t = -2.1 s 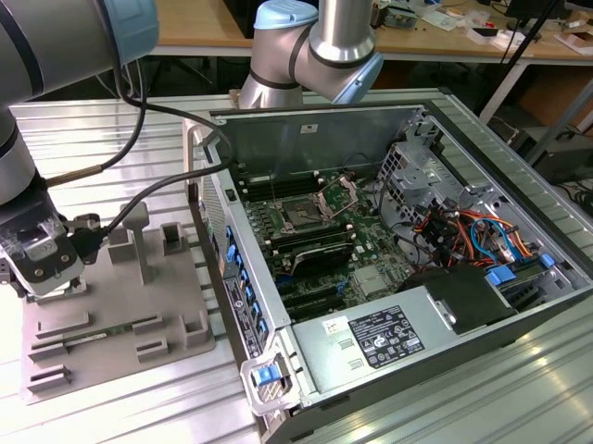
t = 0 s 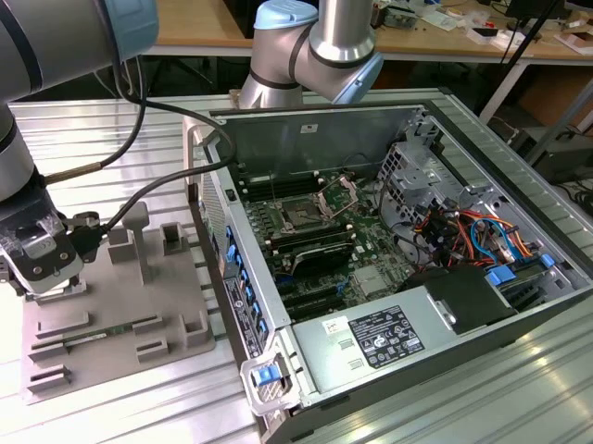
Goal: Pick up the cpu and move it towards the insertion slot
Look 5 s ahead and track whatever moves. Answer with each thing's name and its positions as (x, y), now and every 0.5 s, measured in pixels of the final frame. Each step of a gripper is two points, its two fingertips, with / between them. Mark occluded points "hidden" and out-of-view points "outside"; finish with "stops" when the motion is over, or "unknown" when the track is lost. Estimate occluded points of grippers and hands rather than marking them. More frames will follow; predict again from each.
gripper: (71, 277)/(25, 286) (70, 276)/(25, 286) (70, 276)/(25, 285) (70, 275)/(24, 285) (70, 275)/(24, 284) (69, 274)/(23, 283) (69, 273)/(23, 282) (68, 272)/(22, 281) (67, 269)/(20, 279) stops

